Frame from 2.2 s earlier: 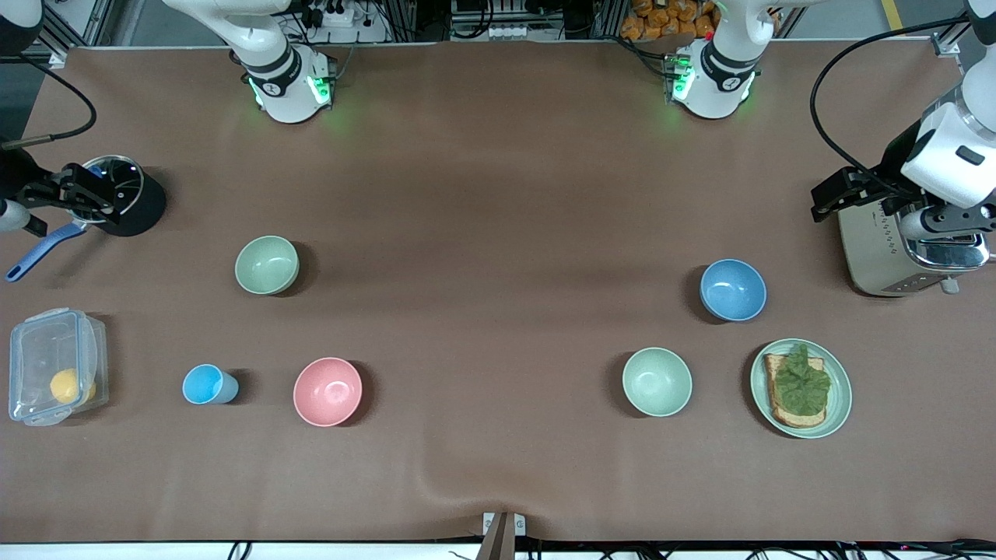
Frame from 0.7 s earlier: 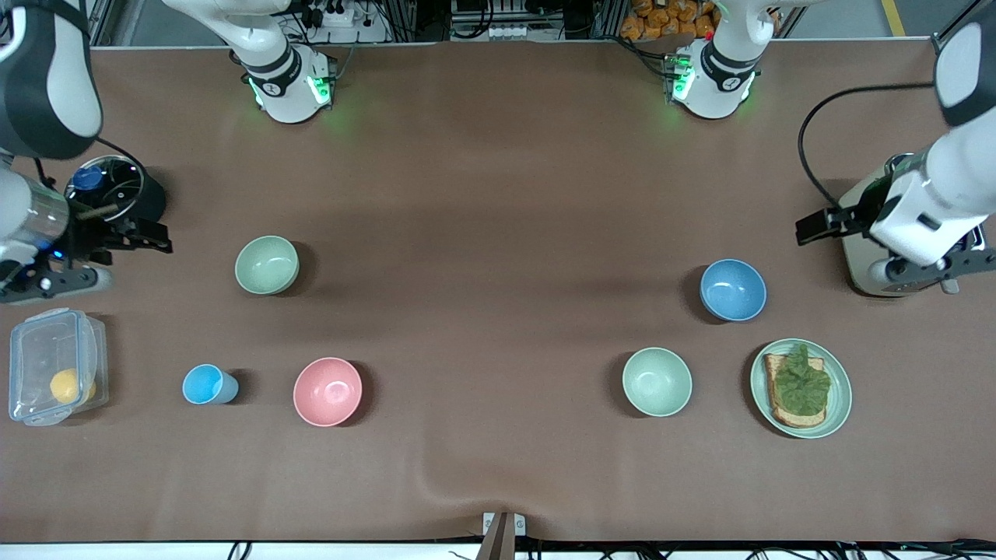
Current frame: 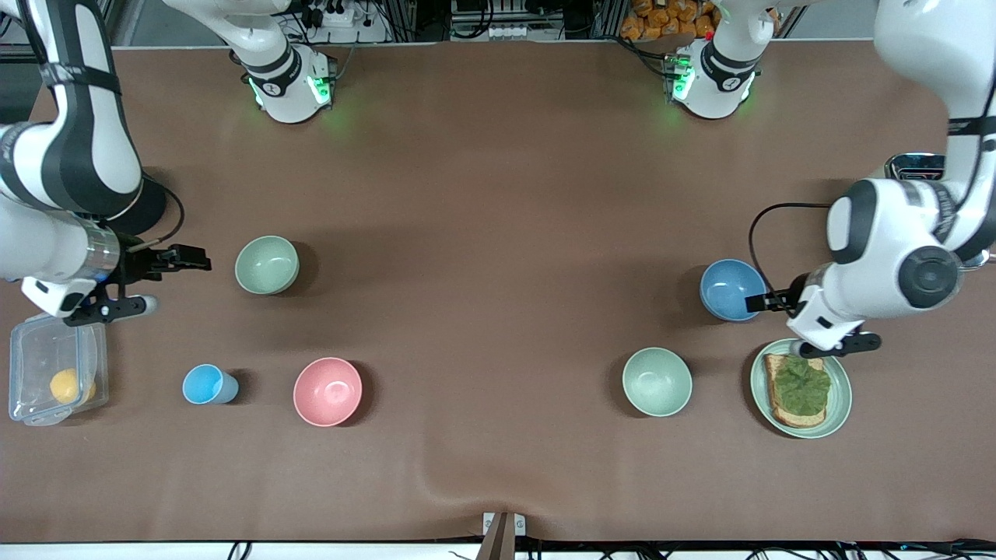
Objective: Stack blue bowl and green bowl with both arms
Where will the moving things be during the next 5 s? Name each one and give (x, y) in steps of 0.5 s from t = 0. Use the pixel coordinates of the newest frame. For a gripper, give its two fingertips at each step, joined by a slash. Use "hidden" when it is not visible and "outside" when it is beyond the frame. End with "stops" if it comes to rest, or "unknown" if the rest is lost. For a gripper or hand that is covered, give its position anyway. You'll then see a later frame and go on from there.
green bowl: (266, 266) (266, 266) (266, 266) (266, 266) (268, 265) (274, 262) (298, 259) (358, 255) (438, 248) (486, 239) (505, 235)
blue bowl: (733, 289) (733, 289) (733, 289) (733, 289) (734, 292) (741, 299) (750, 306) (757, 310) (752, 313) stops
robot's left gripper: (753, 305)/(799, 299) (735, 300)/(778, 294) (751, 294)/(792, 290) (748, 292)/(780, 288) (761, 291)/(763, 290) (769, 299)/(771, 299) (780, 304)/(782, 303) (790, 309)/(793, 308) (782, 310)/(784, 310) stops
robot's right gripper: (161, 275)/(207, 265) (182, 274)/(223, 263) (204, 273)/(238, 263) (219, 269)/(247, 263) (236, 269)/(249, 267) (245, 266)/(246, 266) (258, 259)/(259, 259) (329, 247)/(330, 248) (420, 234)/(421, 234) (466, 225)/(468, 226) (490, 217)/(491, 218)

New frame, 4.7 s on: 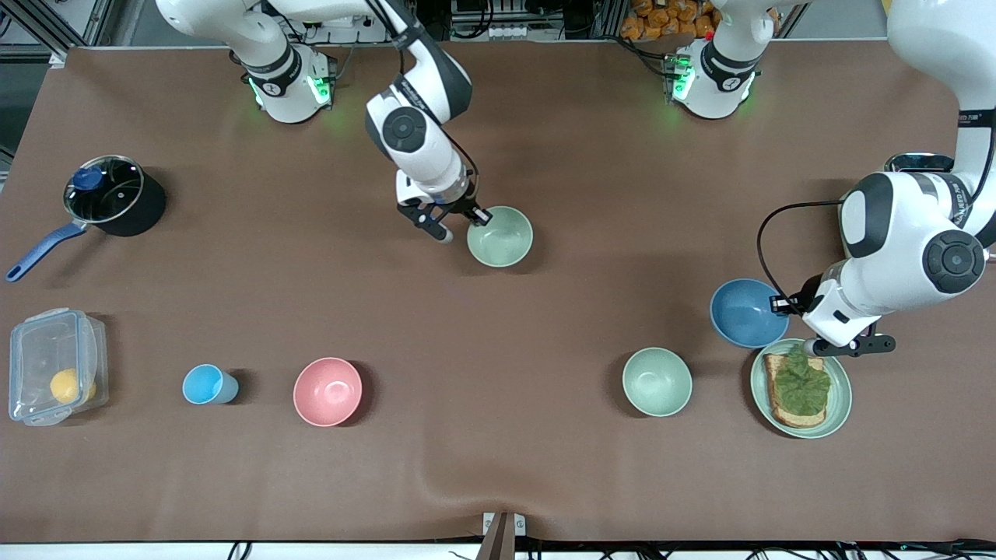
green bowl: (500, 236) (509, 235) (518, 233) (523, 233) stops
blue bowl: (750, 313) (747, 313) (743, 314) (739, 314) (731, 311) (702, 303) (644, 285) (625, 275) (602, 264) (562, 246) (539, 234)
robot's left gripper: (779, 311)/(782, 311) (775, 311)/(777, 311) (770, 312)/(772, 312) (771, 313)/(774, 313) (763, 312)/(765, 312) (729, 300)/(732, 300) (672, 281)/(675, 280) (654, 269)/(657, 269) (632, 257)/(634, 256) (590, 241)/(593, 240) (566, 228)/(568, 227)
robot's right gripper: (478, 221)/(479, 222) (494, 216)/(495, 217) (501, 216)/(502, 217) (502, 217)/(503, 218) (504, 217)/(512, 223) (494, 210)/(520, 232) (465, 226)/(483, 259) (472, 230)/(480, 266) (483, 229)/(490, 266) stops

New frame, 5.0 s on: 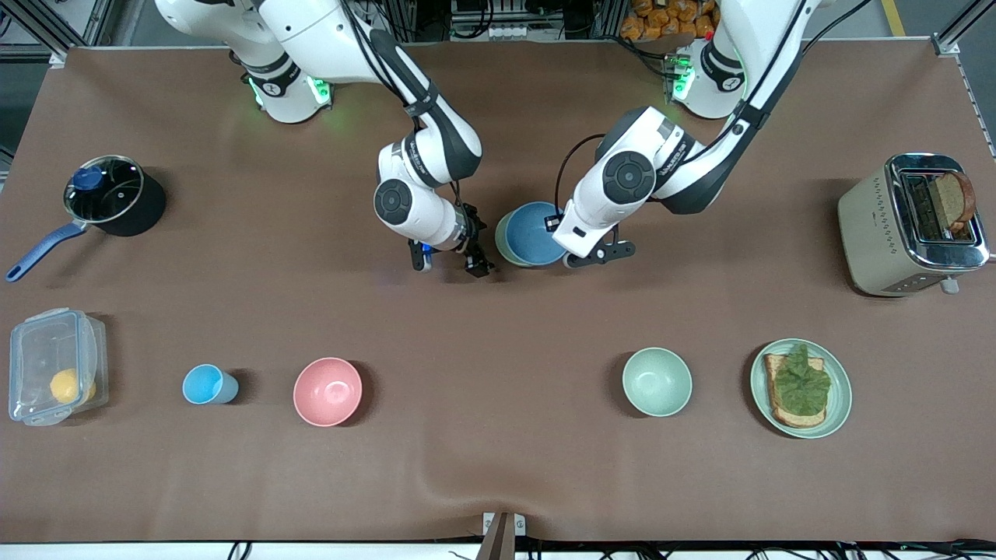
robot's left gripper: (566, 228)/(568, 227) (553, 225)/(556, 225) (550, 229)/(552, 228) (549, 231)/(553, 230) (539, 235)/(562, 229) (560, 250)/(601, 238) (655, 246)/(704, 228) (759, 242)/(815, 227) (837, 228)/(902, 221) (830, 221)/(896, 217) (825, 220)/(890, 217)
robot's right gripper: (484, 229)/(491, 266) (484, 229)/(491, 266) (484, 229)/(491, 265) (484, 229)/(491, 265) (484, 228)/(492, 265) (475, 223)/(486, 260) (395, 223)/(416, 259) (297, 234)/(331, 264) (269, 237)/(306, 264) (144, 248)/(188, 265) (105, 232)/(156, 242)

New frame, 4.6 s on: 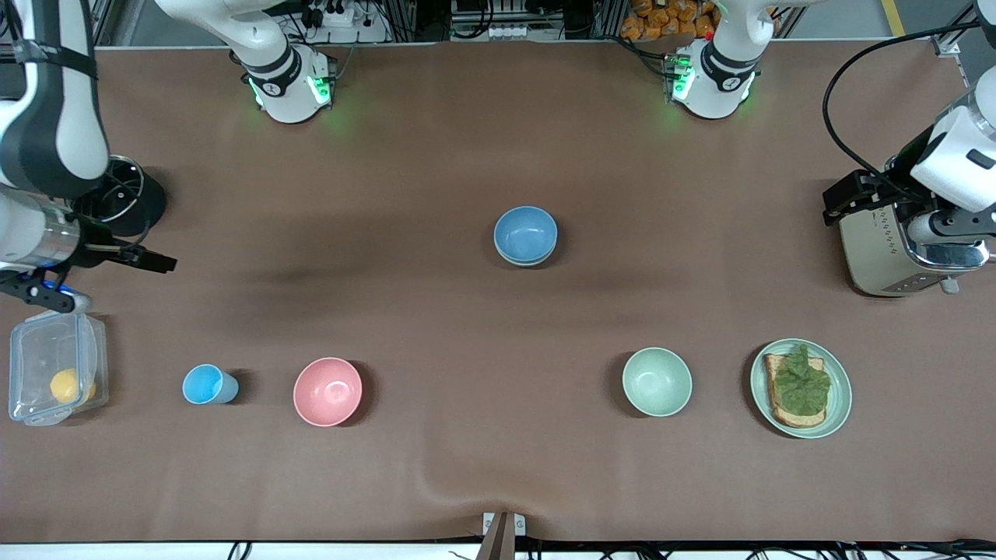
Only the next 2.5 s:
robot's right gripper: (127, 249)/(172, 265) (93, 225)/(149, 227) (76, 226)/(137, 222) (54, 229)/(118, 226) stops

